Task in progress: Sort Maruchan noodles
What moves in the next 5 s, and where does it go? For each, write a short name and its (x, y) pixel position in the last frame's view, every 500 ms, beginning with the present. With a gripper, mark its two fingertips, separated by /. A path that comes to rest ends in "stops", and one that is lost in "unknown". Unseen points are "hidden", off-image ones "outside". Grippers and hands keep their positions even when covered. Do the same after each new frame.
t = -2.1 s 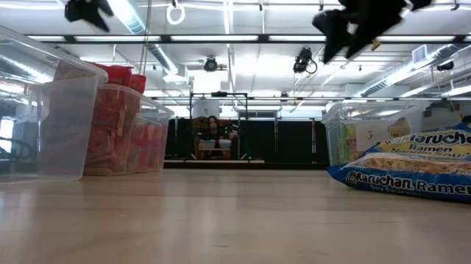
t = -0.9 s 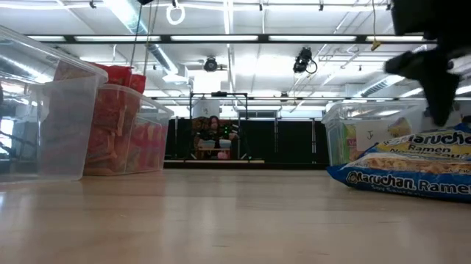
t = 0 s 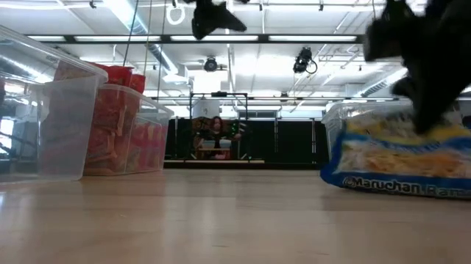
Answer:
blue Maruchan soy sauce ramen packet: (403, 157) (301, 98) (254, 64) (208, 30) (115, 13) (30, 26) (50, 83) (79, 112) (91, 123) (97, 138) (97, 139)
clear plastic bin: (40, 110) (40, 110) (40, 110) (40, 110) (40, 110) (42, 109) (51, 107) (64, 107) (70, 108) (75, 110) (75, 110)
robot's left gripper: (245, 28)/(250, 2) (267, 42)/(270, 10) (278, 70)/(279, 48) (262, 45)/(261, 41) outside (13, 3)/outside (67, 93)/(59, 91) (106, 121)/(101, 121) (113, 126)/(110, 126) (123, 132)/(108, 140) (106, 111)/(96, 112)
robot's right gripper: (424, 138)/(423, 139) (316, 80)/(316, 80) (277, 50)/(277, 50) (275, 3)/(275, 8) outside outside outside outside outside outside outside

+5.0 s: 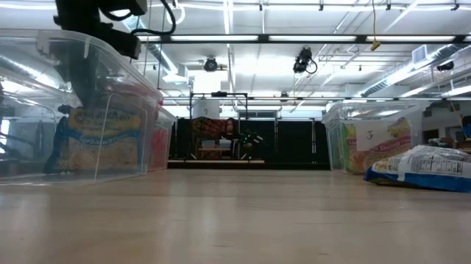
blue Maruchan soy sauce ramen packet: (424, 169) (424, 169) (424, 169) (424, 169) (358, 113) (306, 71) (280, 57) (262, 48) (201, 22) (117, 21) (88, 86)
robot's left gripper: (106, 111)/(96, 112) (84, 61)/(72, 47) (123, 30)/(113, 9) (118, 23)/(110, 4) outside (179, 7)/outside (249, 17)/outside (271, 46)/(275, 28) (223, 21)/(222, 18) outside (118, 74)/(118, 71)
robot's right gripper: outside outside/(457, 76) outside outside/(465, 167) (421, 154)/(420, 153) (297, 13)/(297, 14) (280, 26)/(280, 26) (259, 5)/(259, 5) outside outside outside

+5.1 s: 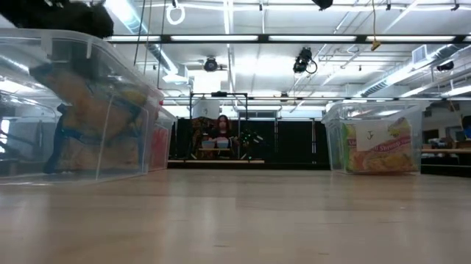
blue Maruchan soy sauce ramen packet: (90, 104) (87, 133) (82, 141) (77, 142) stops
blue Maruchan soy sauce ramen packet: hidden hidden hidden hidden hidden hidden hidden hidden hidden (467, 128) (397, 118)
robot's left gripper: (121, 87)/(122, 84) (121, 117)/(122, 115) (111, 116)/(109, 114) (107, 106)/(107, 100) (89, 83)/(91, 68) (70, 150)/(70, 150) (70, 144)/(70, 145) (70, 123)/(73, 121) (75, 88)/(78, 76) (178, 29)/outside (271, 25)/outside
robot's right gripper: outside outside outside outside outside outside (358, 4)/(353, 18) outside outside outside (381, 77)/(381, 77)

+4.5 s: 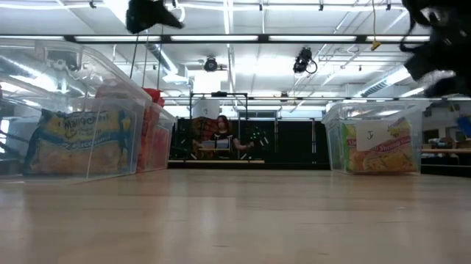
blue Maruchan soy sauce ramen packet: (467, 128) (397, 118) (345, 108) (306, 90) (250, 59) (190, 53) (125, 85) (73, 117) (75, 141) (66, 141) (63, 141)
robot's left gripper: (178, 29)/outside (271, 25)/outside (311, 69)/(326, 40) (315, 91)/(326, 68) (301, 69)/(302, 67) (177, 15)/(176, 14) (69, 29)/(68, 28) (89, 107)/(87, 107) (100, 128)/(96, 129) (83, 127)/(72, 126) (116, 71)/(113, 60)
robot's right gripper: outside (381, 77)/(381, 77) (347, 100)/(347, 100) (315, 67)/(315, 67) (316, 30)/(313, 39) outside/(324, 10) (329, 1)/(326, 15) outside/(330, 13) outside/(330, 12) (400, 3)/(386, 22) outside

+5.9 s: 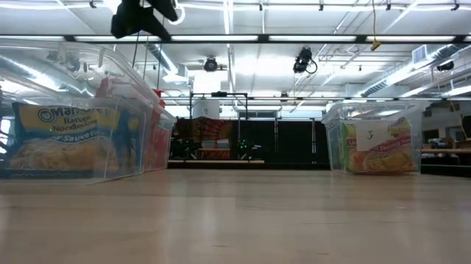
blue Maruchan soy sauce ramen packet: hidden hidden hidden (380, 110) (343, 91) (312, 75) (282, 67) (173, 28) (84, 41) (65, 91) (63, 120)
robot's left gripper: (171, 36)/(178, 19) (167, 46)/(176, 29) (205, 32)/(215, 11) (284, 47)/(296, 5) (303, 87)/(318, 48) (311, 77)/(325, 35) (302, 73)/(308, 58) (181, 25)/(181, 17) (74, 44)/(66, 37) (92, 94)/(85, 87) (75, 114)/(62, 100)
robot's right gripper: outside outside outside (412, 80)/(411, 80) (339, 64)/(338, 64) (308, 57)/(308, 57) (299, 35)/(296, 38) outside (302, 7)/(303, 12) (299, 16)/(303, 21) (297, 26)/(300, 29)

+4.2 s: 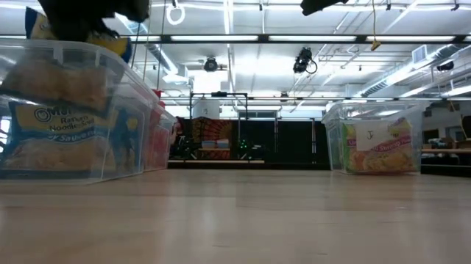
blue Maruchan soy sauce ramen packet: (65, 65) (65, 109) (62, 127) (60, 135) stops
robot's left gripper: (79, 67)/(71, 61) (79, 109)/(71, 102) (78, 101)/(63, 81) (131, 19)/outside outside outside outside outside outside outside (96, 42)/(73, 28)
robot's right gripper: (302, 8)/(304, 15) (299, 24)/(303, 27) (302, 11)/(303, 17) (345, 14)/(344, 20) (373, 15)/(372, 16) outside outside outside outside (378, 50)/(374, 54) (376, 66)/(372, 70)

